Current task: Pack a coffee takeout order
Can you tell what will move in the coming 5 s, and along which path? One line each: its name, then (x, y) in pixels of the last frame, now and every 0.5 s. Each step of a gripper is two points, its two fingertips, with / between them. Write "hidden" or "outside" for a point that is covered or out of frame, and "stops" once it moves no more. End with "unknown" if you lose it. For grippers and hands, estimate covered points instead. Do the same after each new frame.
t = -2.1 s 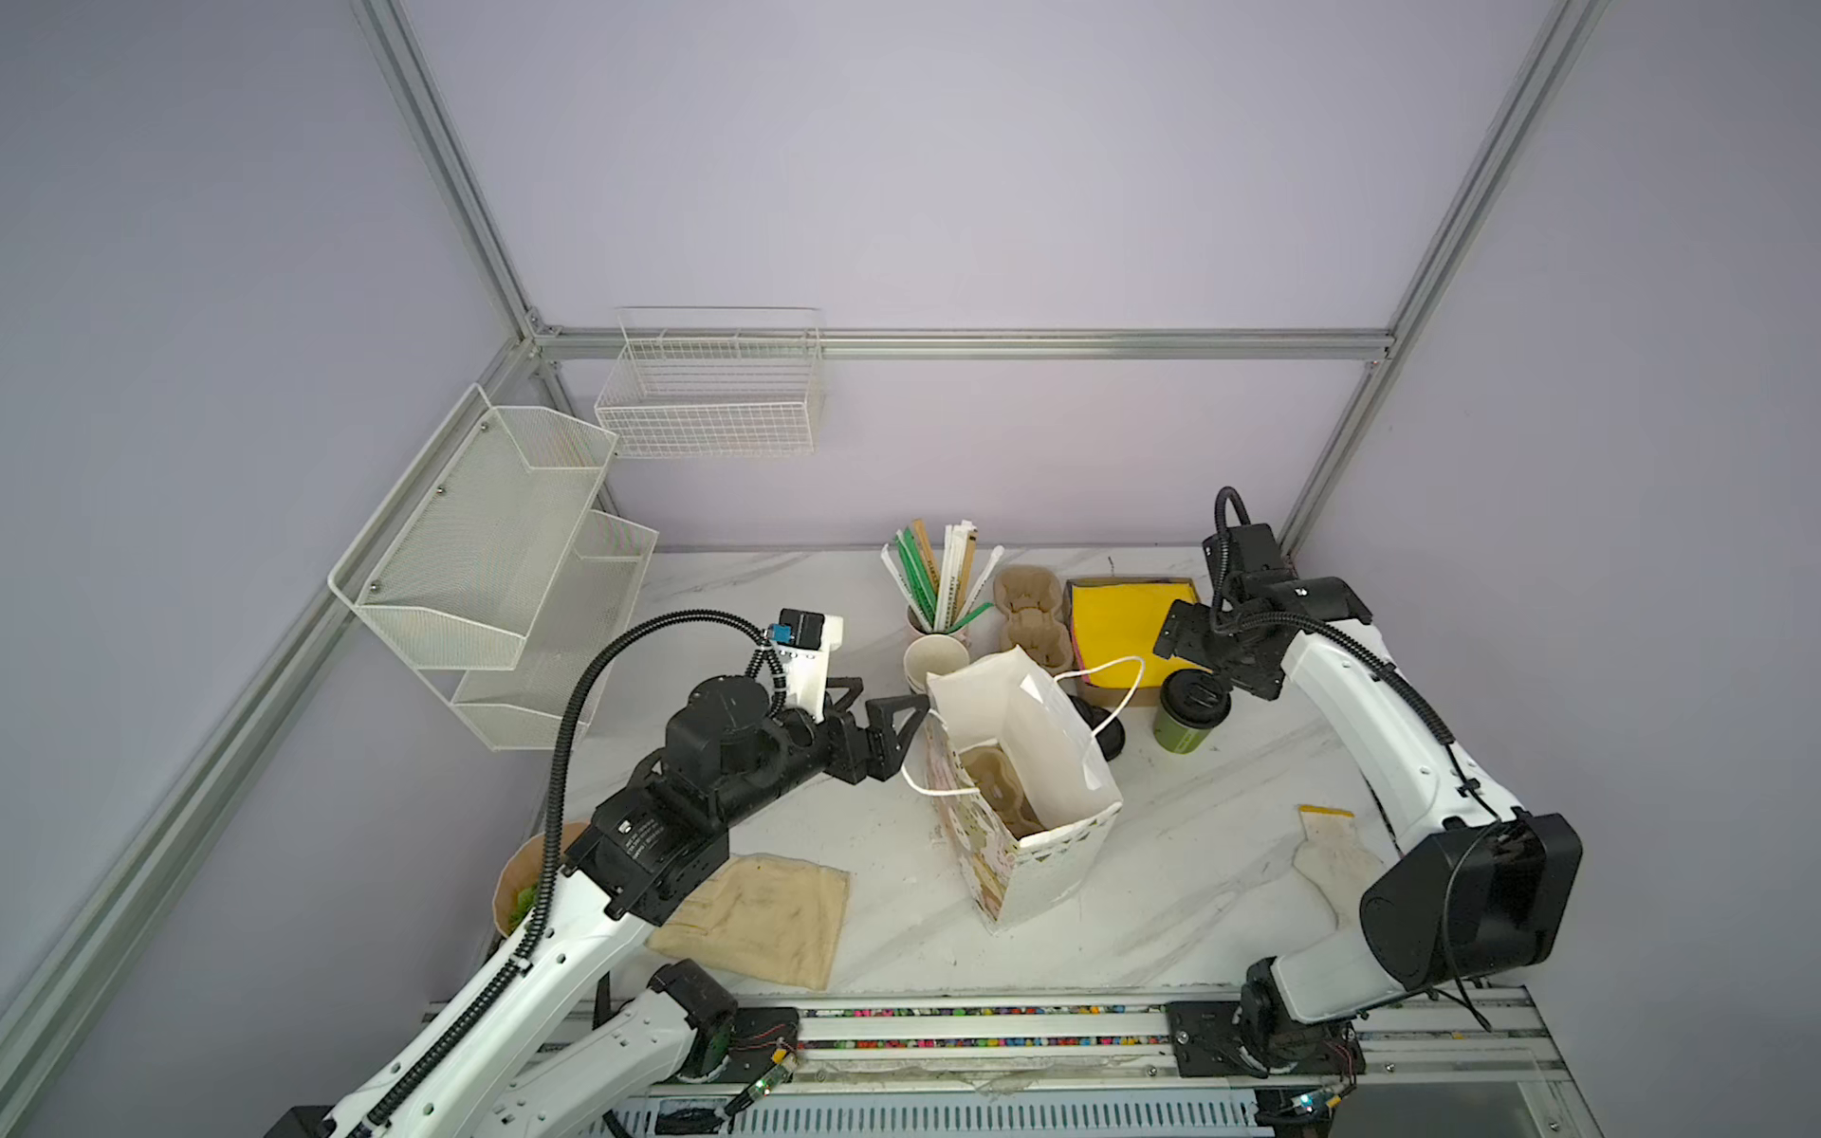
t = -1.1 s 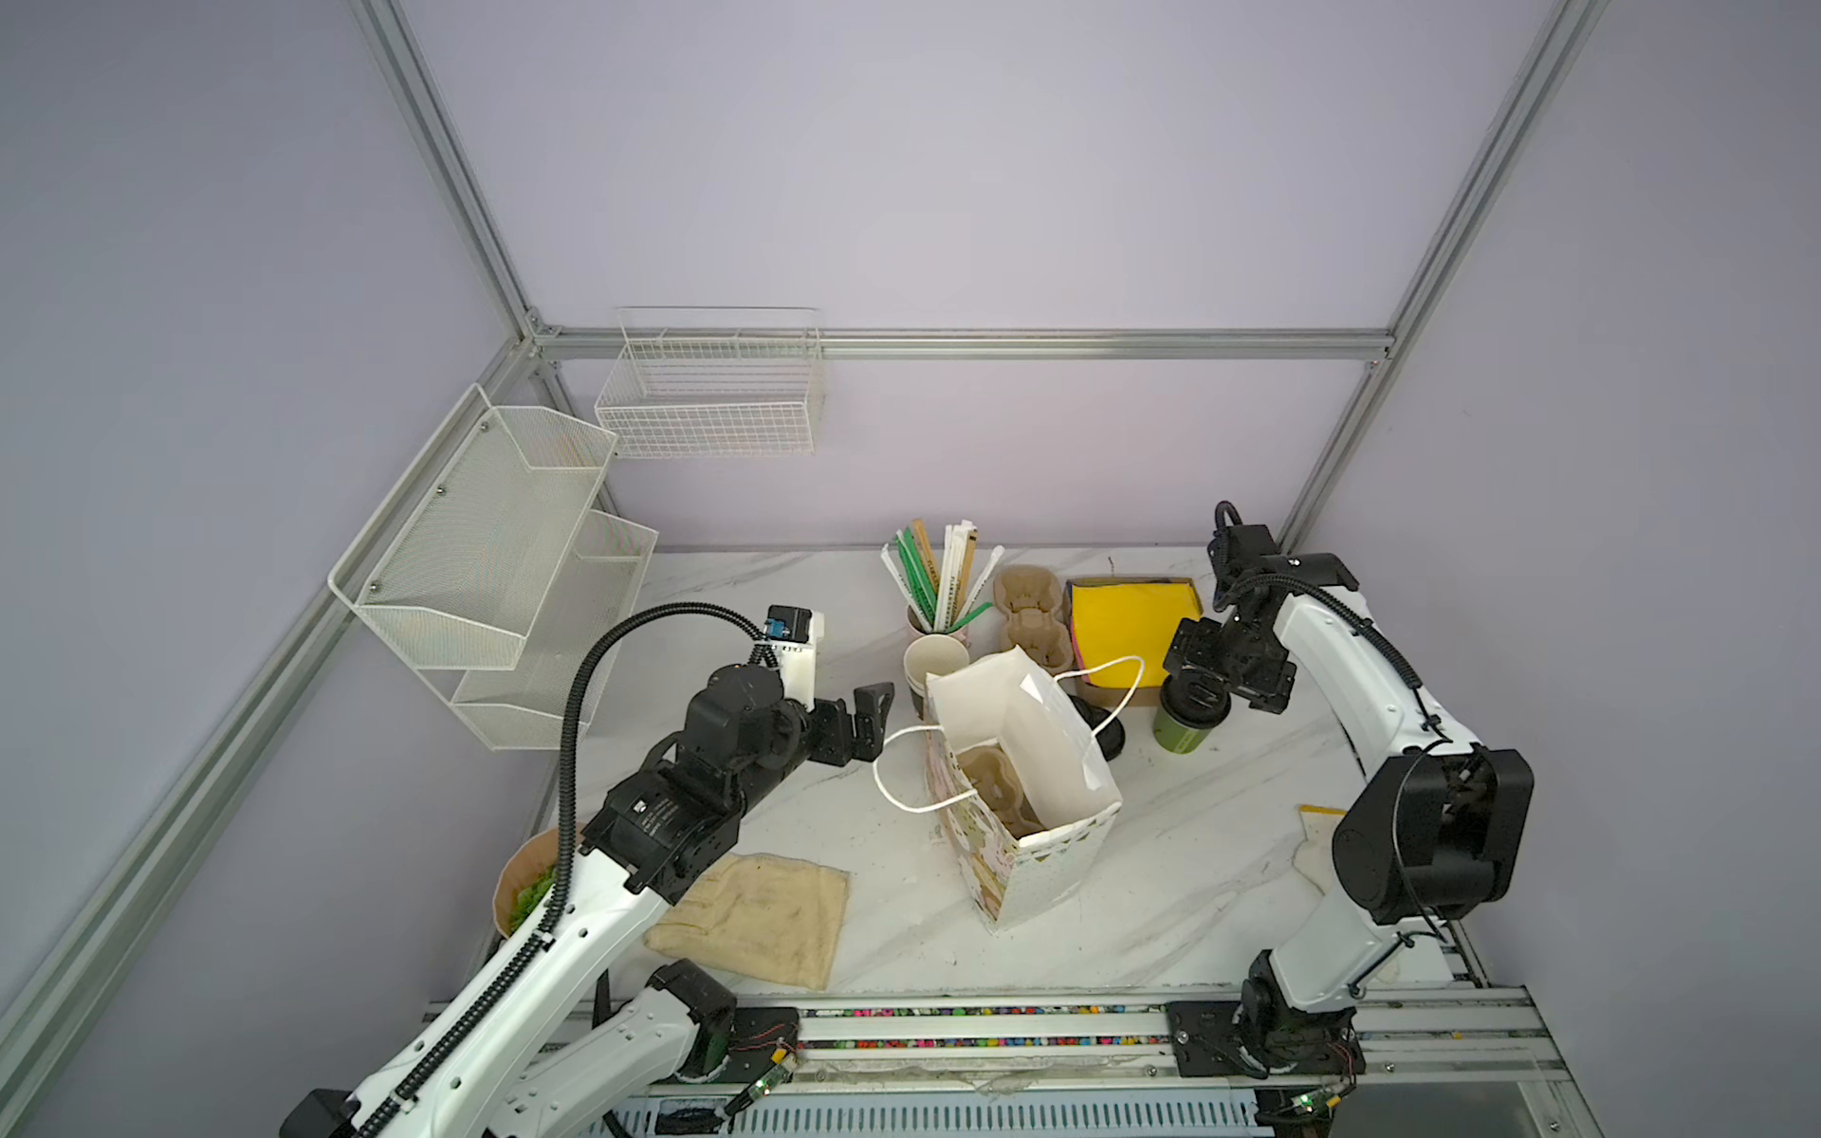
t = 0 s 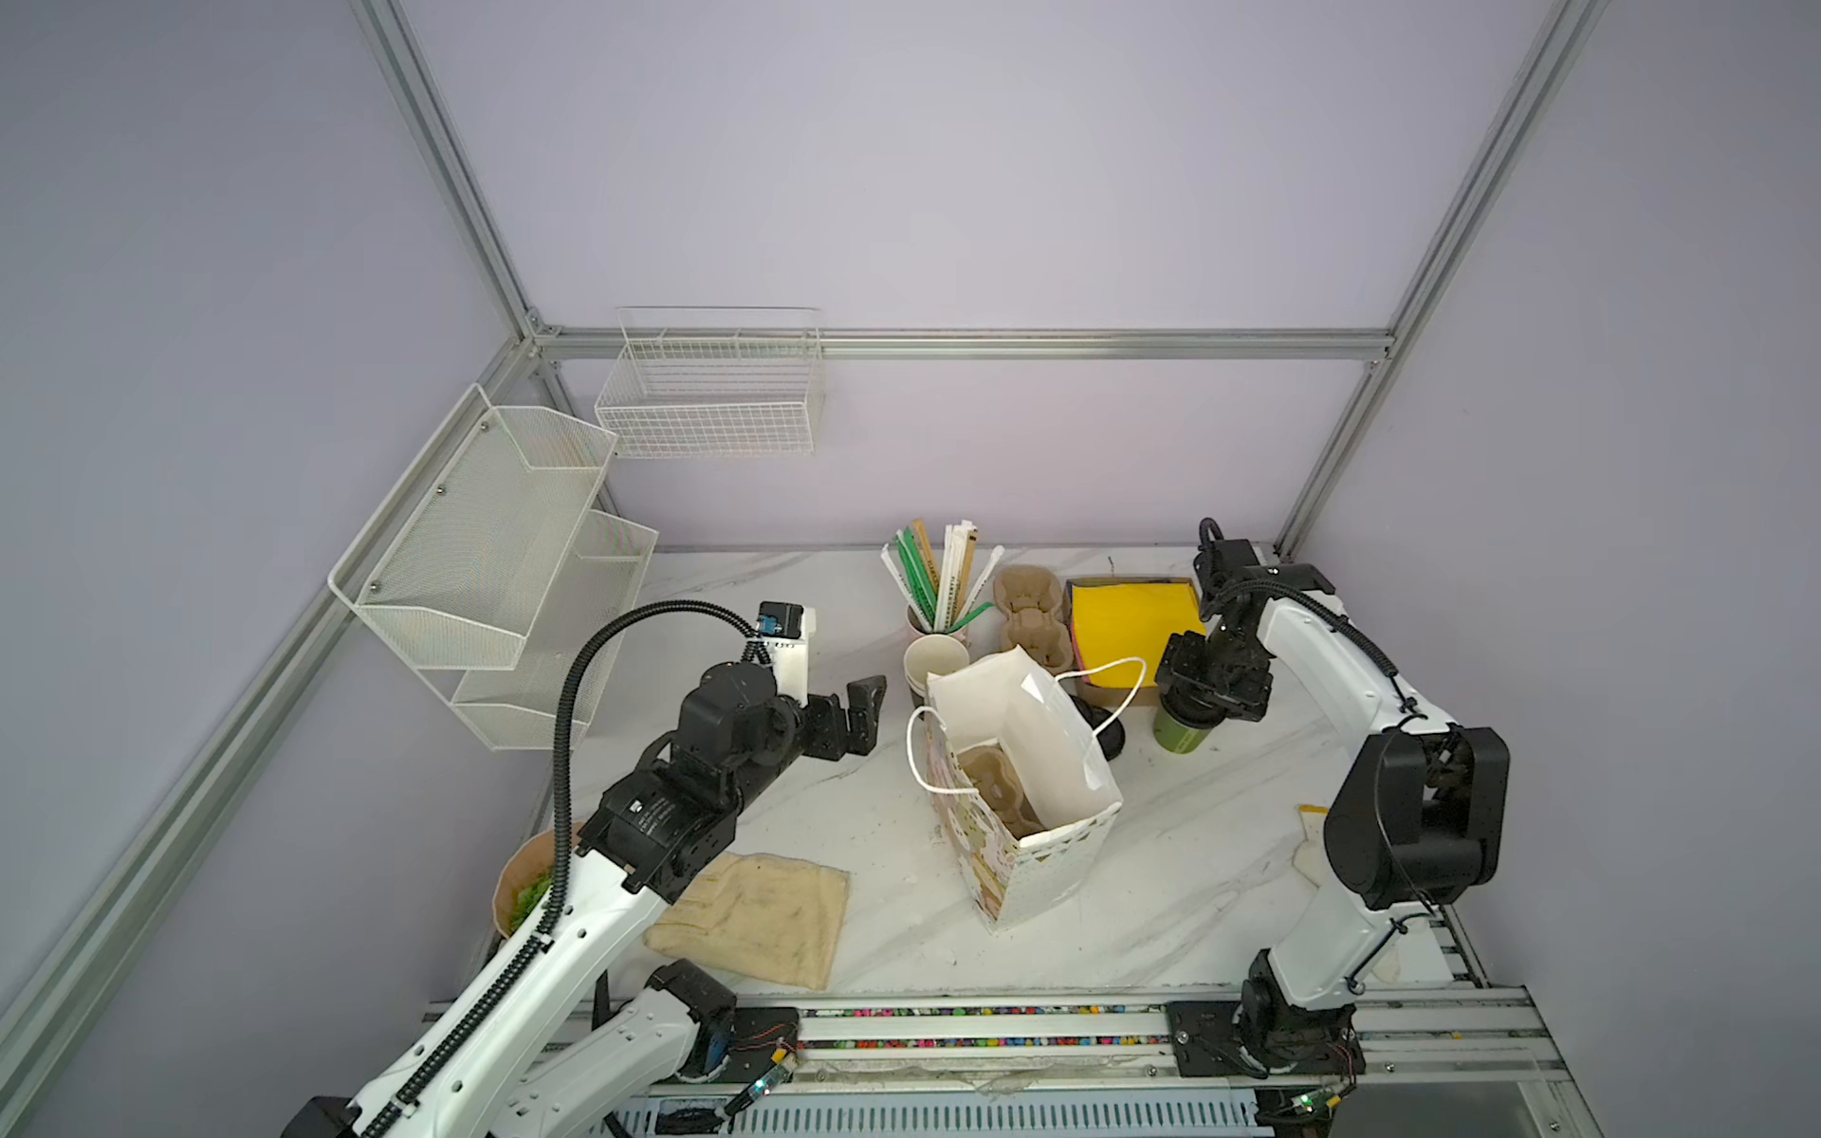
green coffee cup with black lid: (1189, 711) (1189, 711) (1197, 731) (1167, 771) (1155, 787) (1155, 790) (1158, 791) (1162, 793) (1171, 750) (1175, 660) (1178, 580)
robot's right gripper: (1168, 688)/(1230, 714) (1170, 691)/(1226, 715) (1176, 706)/(1231, 729) (1155, 750)/(1214, 769) (1135, 775)/(1198, 793) (1133, 765)/(1204, 781) (1135, 770)/(1198, 782) (1137, 770)/(1197, 782) (1154, 738)/(1215, 750) (1165, 646)/(1227, 663) (1185, 570)/(1246, 590)

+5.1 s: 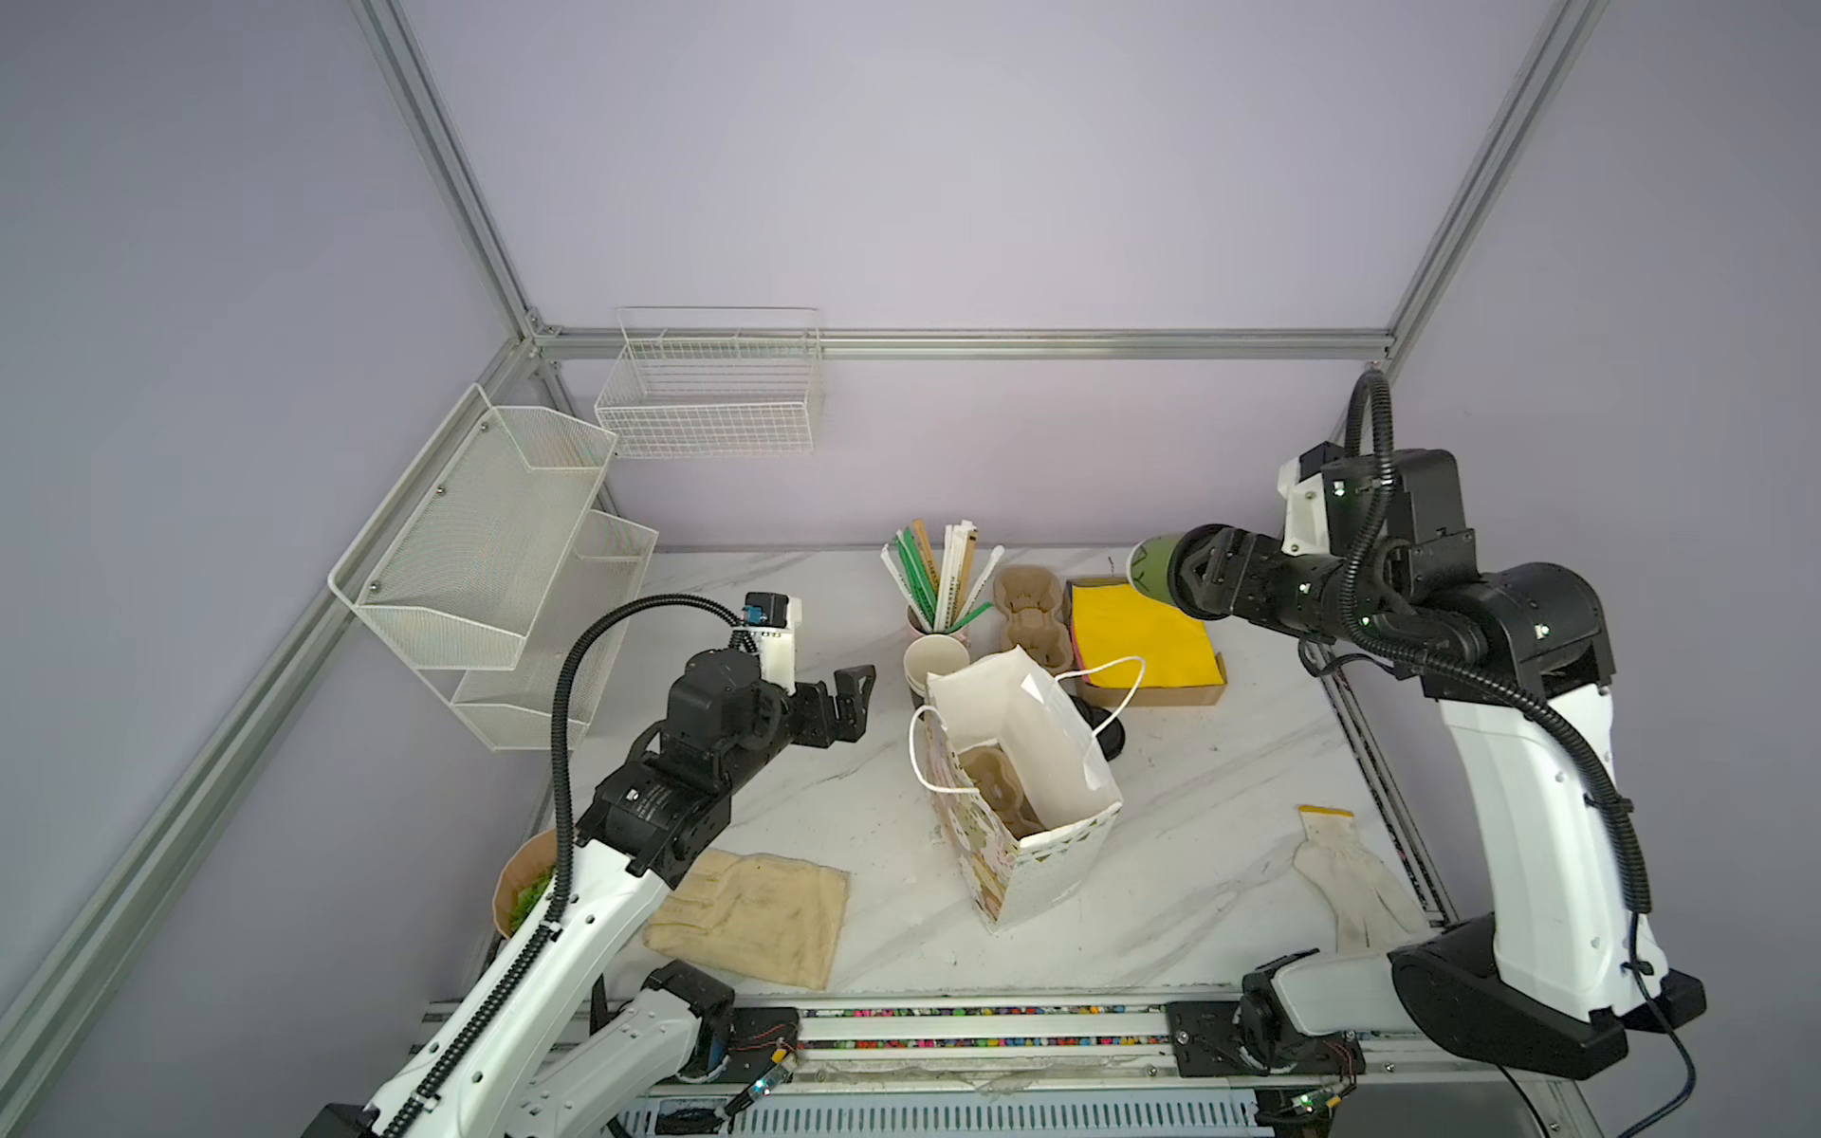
green coffee cup with black lid: (1178, 569) (1132, 572) (1070, 629) (1007, 697) (1016, 774) (1016, 802) hidden hidden hidden hidden hidden
robot's right gripper: (1184, 567)/(1245, 587) (1148, 581)/(1202, 591) (1090, 636)/(1138, 636) (1016, 707)/(1072, 697) (1011, 776)/(1068, 763) (1002, 802)/(1055, 787) (1007, 821)/(1059, 803) (1012, 831)/(1063, 813) stops

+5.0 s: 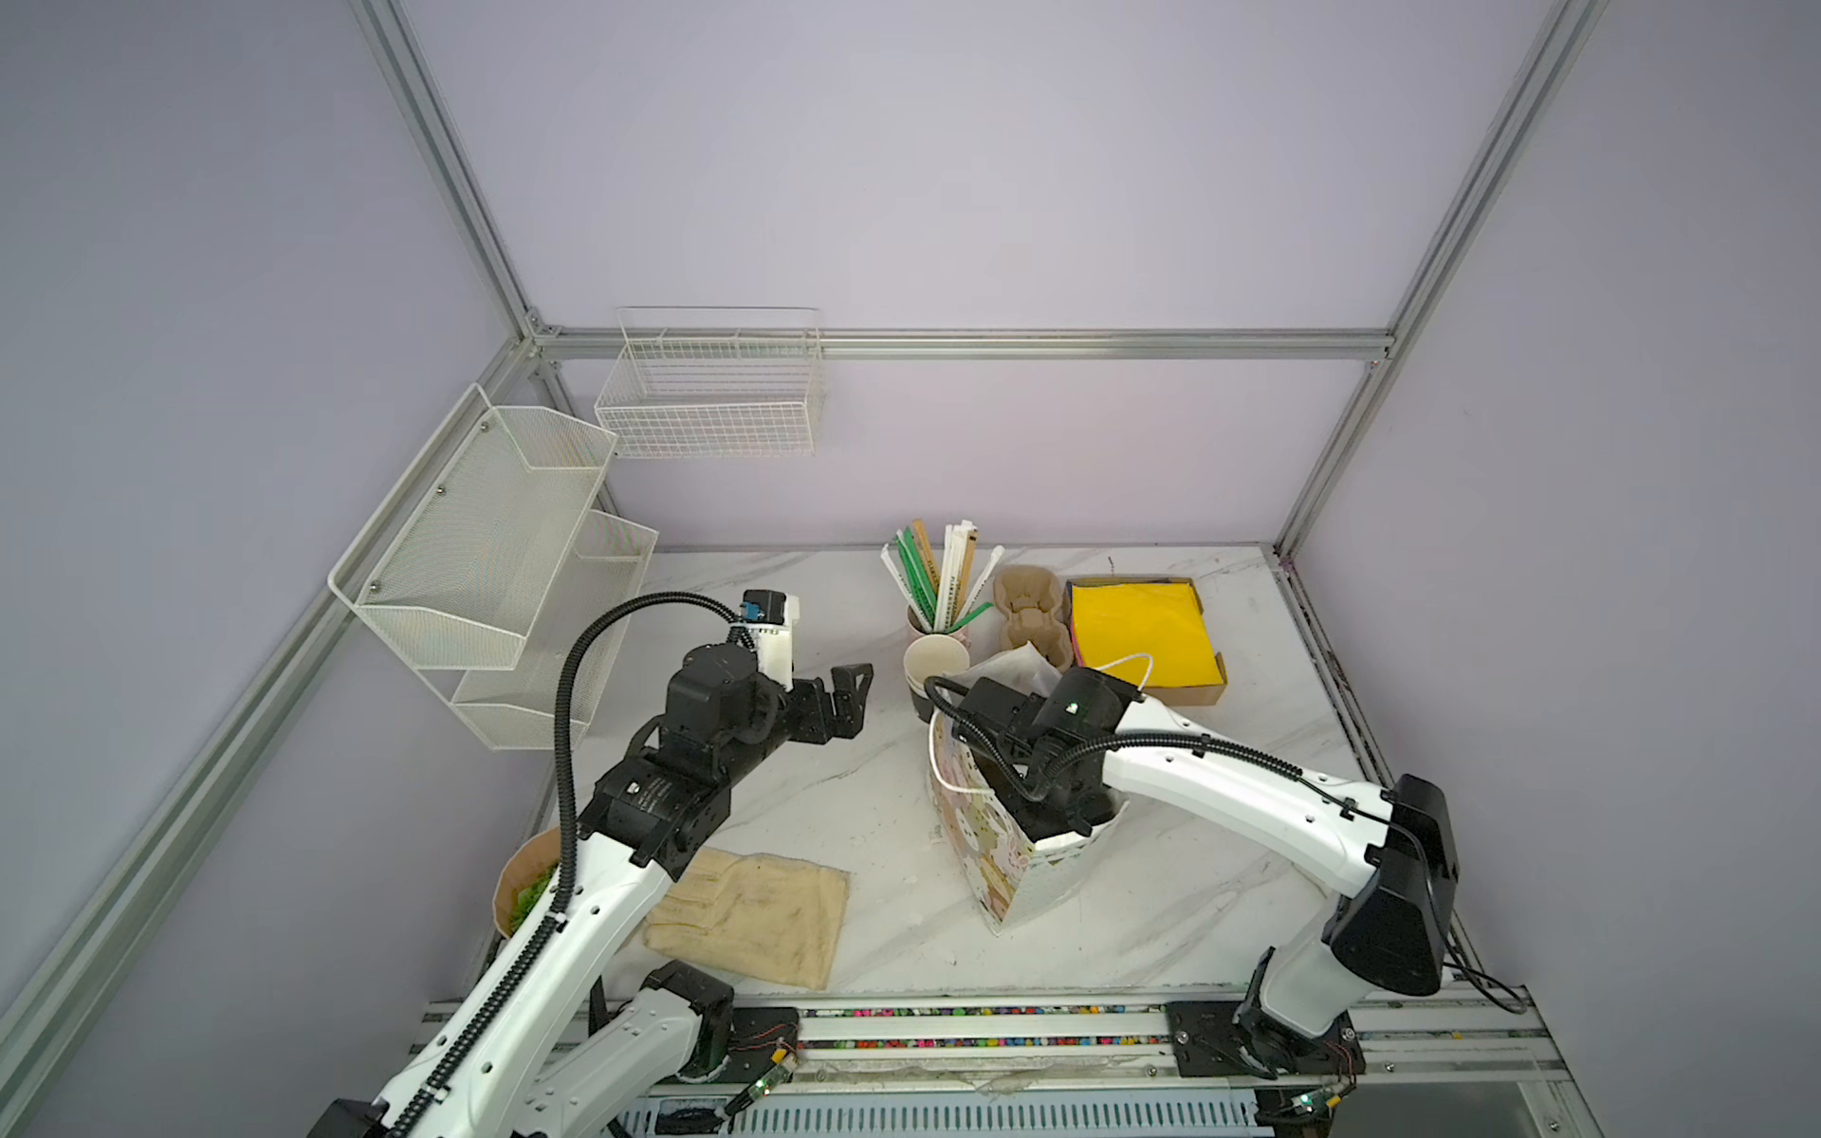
robot's right gripper: (1015, 844)/(1065, 824) (1005, 844)/(1054, 825) (995, 844)/(1045, 825) (1002, 853)/(1051, 834) (1004, 855)/(1052, 837) (1004, 858)/(1052, 839) (999, 855)/(1050, 834) (992, 855)/(1051, 831) (989, 856)/(1053, 830) (974, 845)/(1048, 815) (970, 835)/(1046, 806)

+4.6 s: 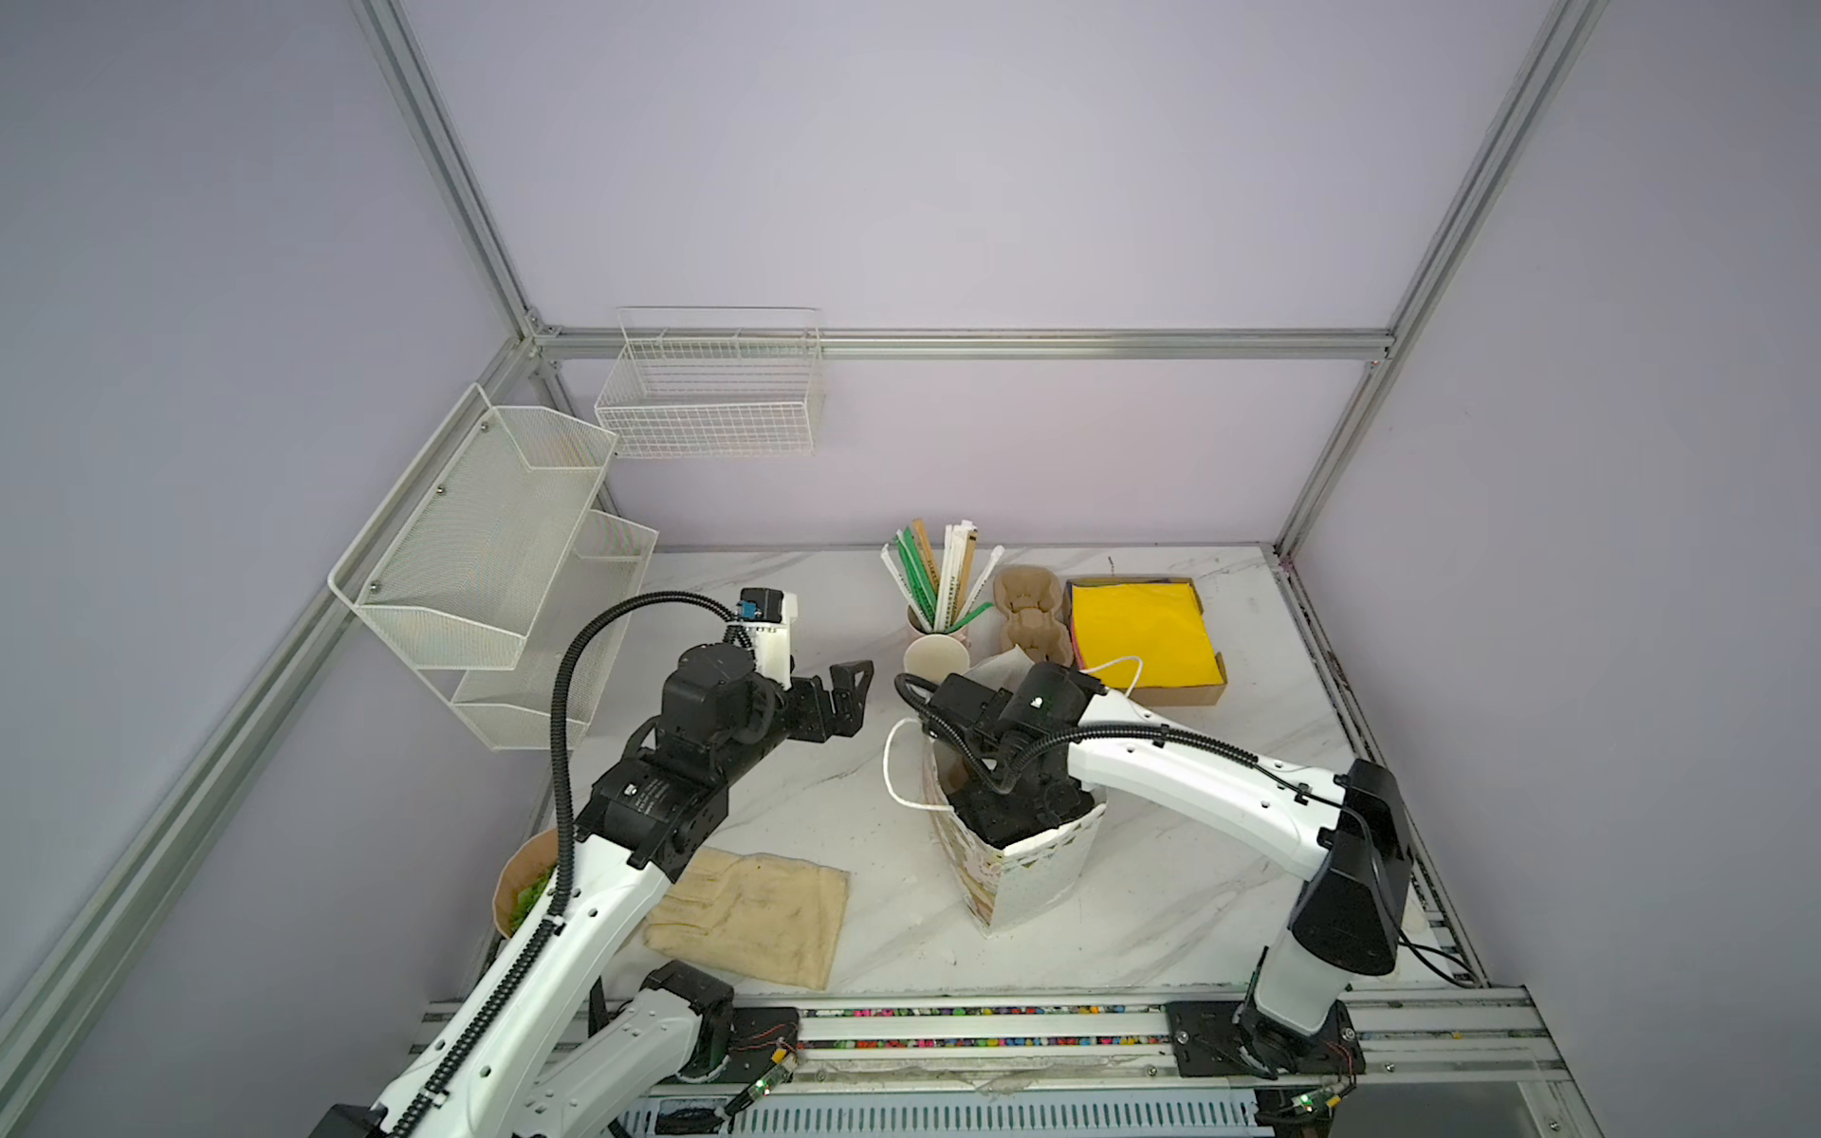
robot's left gripper: (796, 661)/(870, 666) (797, 661)/(870, 666) (799, 662)/(873, 668) (801, 662)/(874, 668) (806, 664)/(878, 670) (808, 665)/(880, 671) (810, 667)/(881, 673) (810, 667)/(882, 673) (821, 677)/(891, 676) (828, 610)/(881, 588) (865, 565)/(899, 549)
robot's right gripper: (974, 845)/(1049, 815) (968, 834)/(1044, 804) (966, 829)/(1042, 801) (971, 821)/(1048, 791) (963, 811)/(1037, 779) (952, 787)/(1027, 756) (946, 768)/(1021, 736) (933, 724)/(1013, 695) (943, 641)/(1030, 618) (1022, 559)/(1109, 561) (1031, 565)/(1115, 567)

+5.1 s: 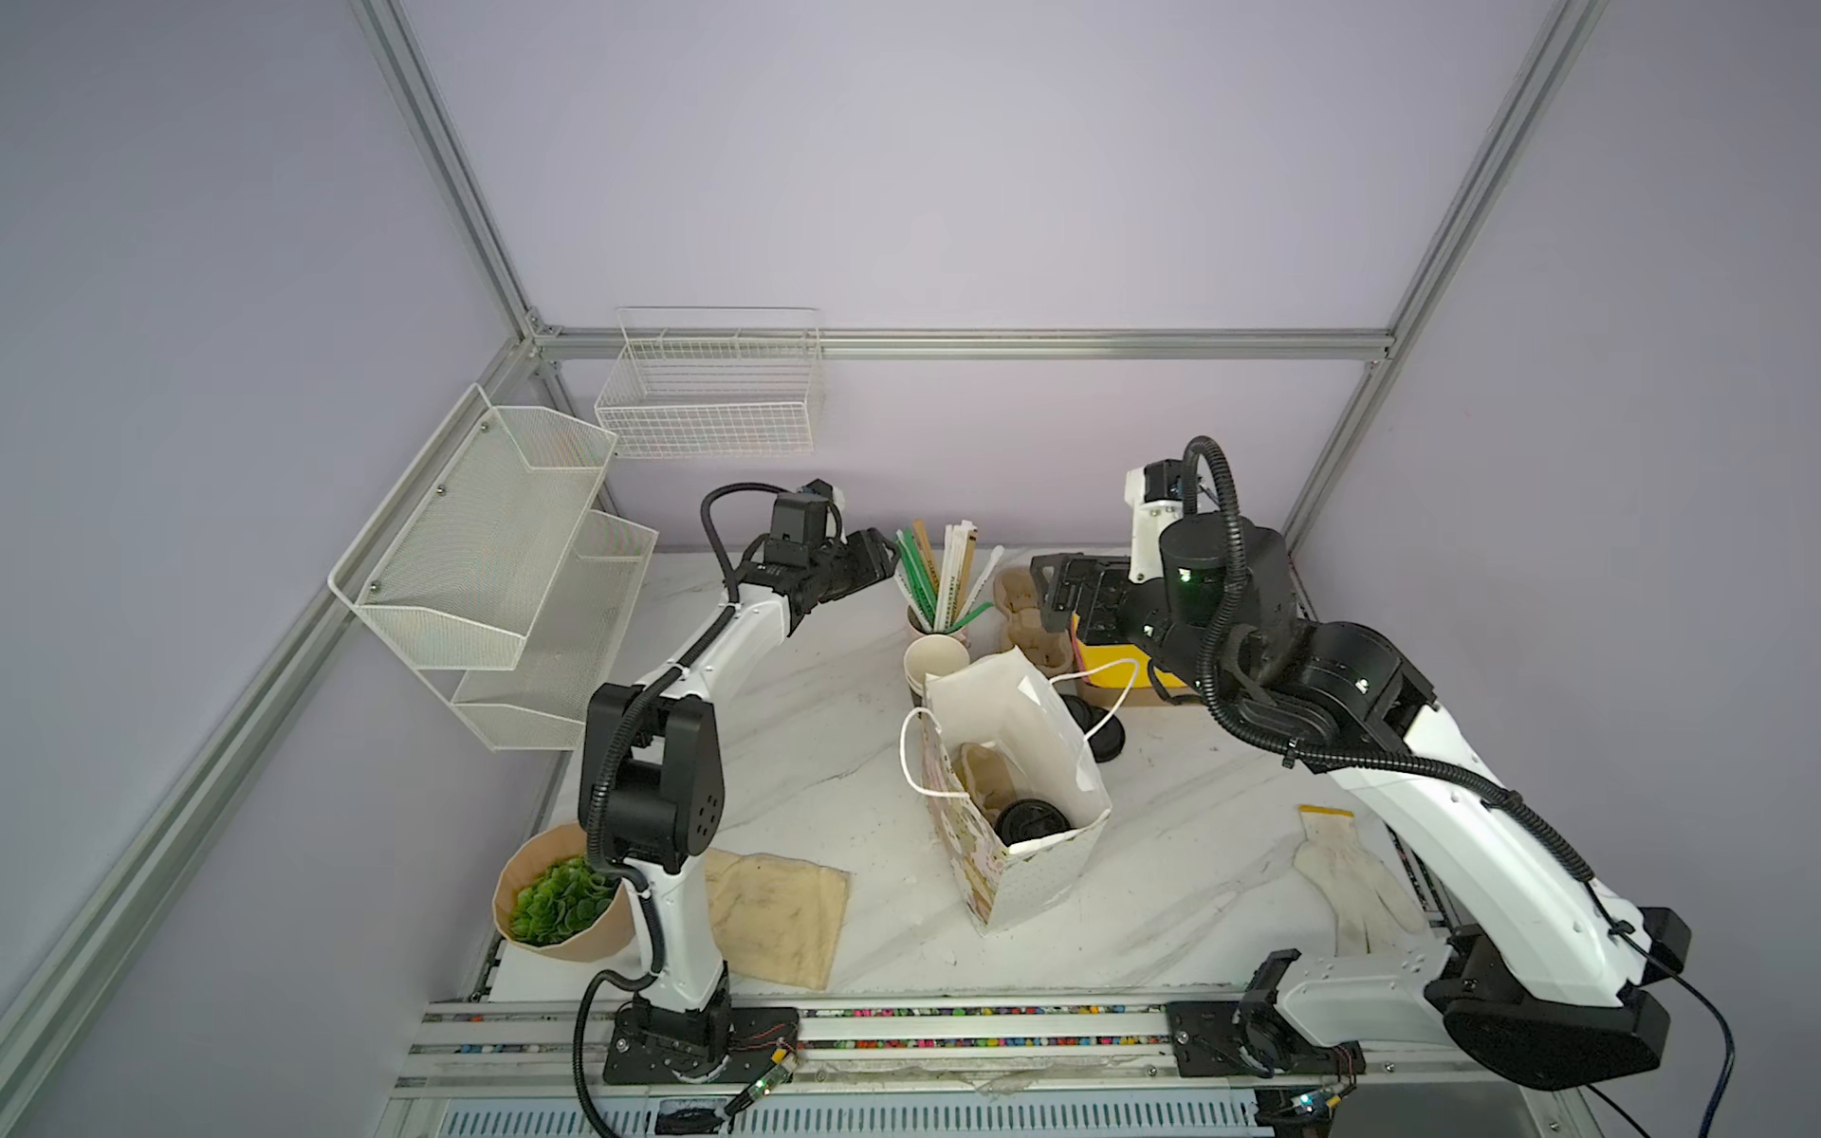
white wrapped straw: (910, 597) (910, 597) (910, 600) (910, 599) (908, 592) (903, 576) (908, 546) (936, 568) (973, 650) (983, 732) (988, 762)
robot's left gripper: (868, 565)/(900, 550) (876, 567)/(900, 556) (883, 560)/(895, 554) (885, 549)/(890, 546) (879, 528)/(881, 527) (869, 500)/(872, 500) (865, 449)/(868, 449) (902, 477)/(906, 478) (974, 582)/(977, 585) (993, 643)/(996, 645) (997, 669)/(1000, 670)
robot's right gripper: (1034, 563)/(1118, 565) (1032, 570)/(1114, 570) (1026, 577)/(1107, 576) (1022, 579)/(1103, 577) (1023, 581)/(1102, 580) (1025, 580)/(1102, 585) (1030, 569)/(1102, 582) (1046, 551)/(1115, 573) (1070, 538)/(1135, 565) (1071, 543)/(1135, 569) (1069, 555)/(1134, 580)

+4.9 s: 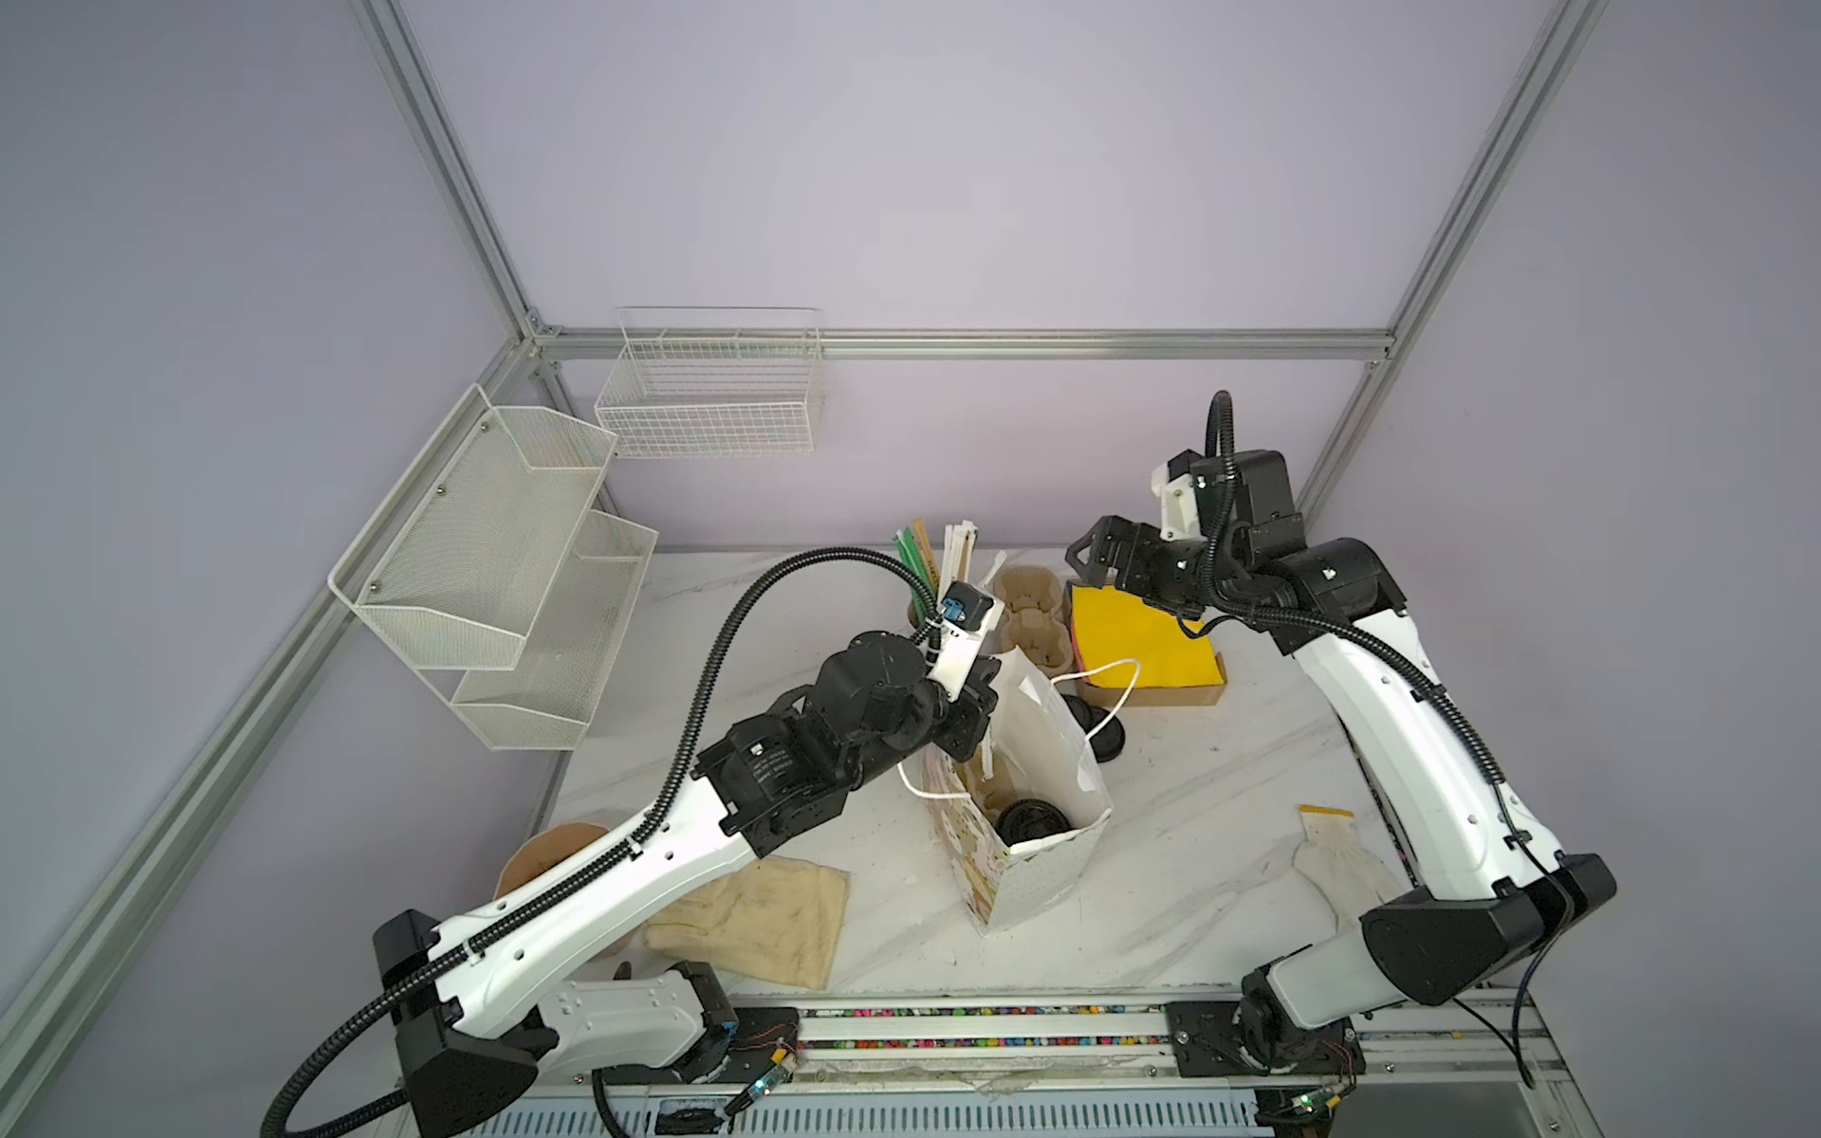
yellow napkin: (1141, 632) (1141, 632) (1141, 632) (1141, 632) (1141, 632) (1141, 630) (1141, 629) (1140, 628) (1138, 625) (1148, 605) (1196, 514)
robot's left gripper: (996, 663)/(999, 665) (999, 677)/(1009, 684) (981, 661)/(1019, 691) (883, 602)/(967, 648) (854, 616)/(938, 656) stops
robot's right gripper: (1068, 554)/(1133, 579) (1068, 563)/(1132, 587) (1078, 560)/(1144, 585) (1103, 606)/(1168, 635) (1119, 623)/(1165, 648) (1127, 635)/(1158, 653) (1132, 637)/(1149, 646) (1133, 632)/(1146, 640) (1140, 616)/(1150, 622) (1158, 597)/(1160, 599) (1222, 518)/(1225, 520)

